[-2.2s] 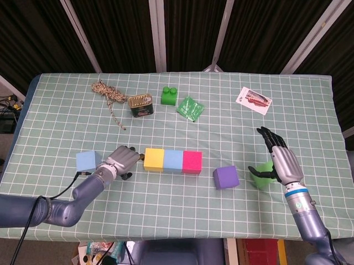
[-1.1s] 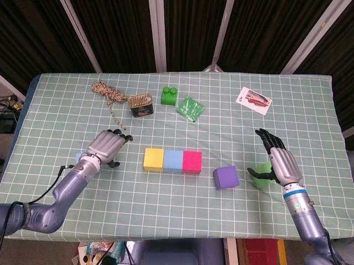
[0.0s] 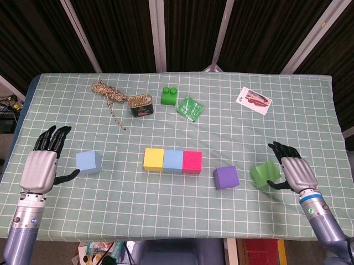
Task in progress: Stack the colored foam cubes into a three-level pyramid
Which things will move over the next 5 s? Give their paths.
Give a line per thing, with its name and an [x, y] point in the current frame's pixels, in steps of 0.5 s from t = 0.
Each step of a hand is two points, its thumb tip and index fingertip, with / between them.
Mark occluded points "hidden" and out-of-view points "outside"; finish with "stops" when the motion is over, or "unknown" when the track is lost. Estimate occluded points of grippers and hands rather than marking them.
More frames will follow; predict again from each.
green foam cube: [265, 174] [265, 174] [265, 174] [265, 175] [266, 169] [266, 161] [266, 154] stops
left robot hand: [79, 171]/[71, 128] [81, 172]/[74, 130] [80, 172]/[74, 130] [81, 172]/[75, 130] [82, 172]/[76, 130] [83, 172]/[76, 130] [81, 172]/[75, 130] [83, 173]/[77, 131] [84, 173]/[78, 131] stops
right robot hand: [267, 181]/[268, 144] [269, 186]/[265, 151] [268, 187]/[262, 154] [266, 186]/[261, 153] [265, 179]/[265, 146] [263, 170]/[270, 137] [262, 161]/[274, 131] [264, 163]/[273, 134] [263, 165]/[268, 134] [270, 164]/[269, 132] [270, 163]/[267, 132]

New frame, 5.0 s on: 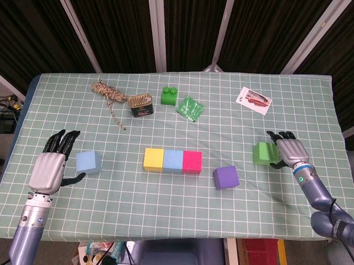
green foam cube: [267, 154] [267, 154] [267, 154] [266, 154] [262, 148] [244, 145] [222, 143] [197, 154] [190, 153] [186, 153] [181, 155]
left robot hand: [85, 173]/[80, 132] [85, 173]/[80, 131] [85, 173]/[80, 132] [86, 174]/[81, 132] [86, 173]/[80, 132] [85, 172]/[79, 130] [84, 172]/[77, 129] [82, 171]/[74, 128] [81, 170]/[72, 127] stops
right robot hand: [270, 163]/[267, 132] [268, 163]/[263, 132] [266, 163]/[261, 131] [264, 162]/[261, 131] [261, 157]/[257, 123] [244, 156]/[237, 118] [222, 154]/[214, 115] [197, 165]/[189, 128] [189, 162]/[183, 126] [183, 162]/[178, 125] [179, 165]/[174, 129]

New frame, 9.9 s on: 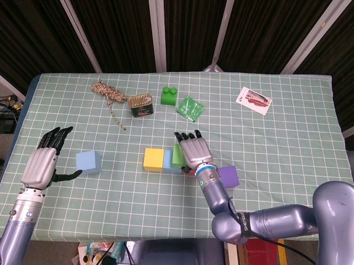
left robot hand: [82, 171]/[72, 127] [81, 171]/[72, 127] [82, 171]/[73, 127] [82, 172]/[75, 129] [87, 174]/[81, 132] [87, 174]/[82, 134] [86, 174]/[79, 137] [89, 172]/[83, 136] [90, 171]/[85, 137] stops
right robot hand: [181, 168]/[175, 132] [182, 170]/[174, 135] [199, 172]/[191, 135] [231, 174]/[229, 136] [255, 177]/[258, 139] [262, 180]/[267, 141] [260, 179]/[265, 140] [259, 179]/[265, 140] [259, 180]/[265, 141] [258, 181]/[263, 143] [257, 182]/[262, 143]

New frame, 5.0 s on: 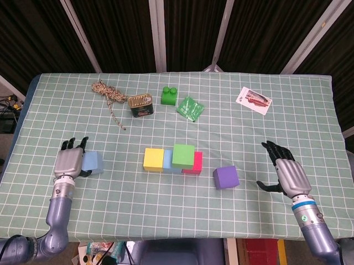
light blue foam cube: [91, 163] [103, 155] [128, 147] [145, 149] [152, 150] [158, 153] [160, 155] stops
left robot hand: [91, 171]/[87, 137] [102, 163]/[105, 127] [125, 156]/[132, 119] [142, 156]/[150, 119] [150, 158]/[159, 122] [157, 160]/[166, 124] [160, 161]/[169, 126] [161, 161]/[170, 126] stops

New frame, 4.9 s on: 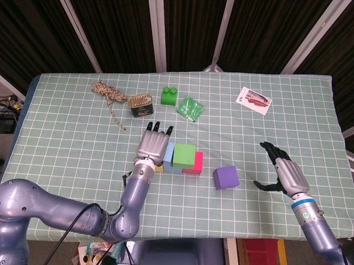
left robot hand: [163, 162]/[173, 126] [162, 162]/[172, 127] [162, 162]/[171, 127] [161, 162]/[171, 126] [161, 162]/[171, 127] [160, 164]/[170, 127] [159, 164]/[169, 125] [148, 162]/[157, 120] [110, 172]/[112, 129] [80, 182]/[75, 140] [74, 185]/[67, 143]
right robot hand: [254, 181]/[260, 143] [254, 181]/[260, 143] [254, 181]/[260, 143] [253, 182]/[259, 144] [253, 182]/[259, 144] [253, 182]/[259, 144] [254, 182]/[260, 144] [255, 182]/[261, 144] [254, 185]/[258, 147] [250, 192]/[250, 155] [240, 201]/[235, 164]

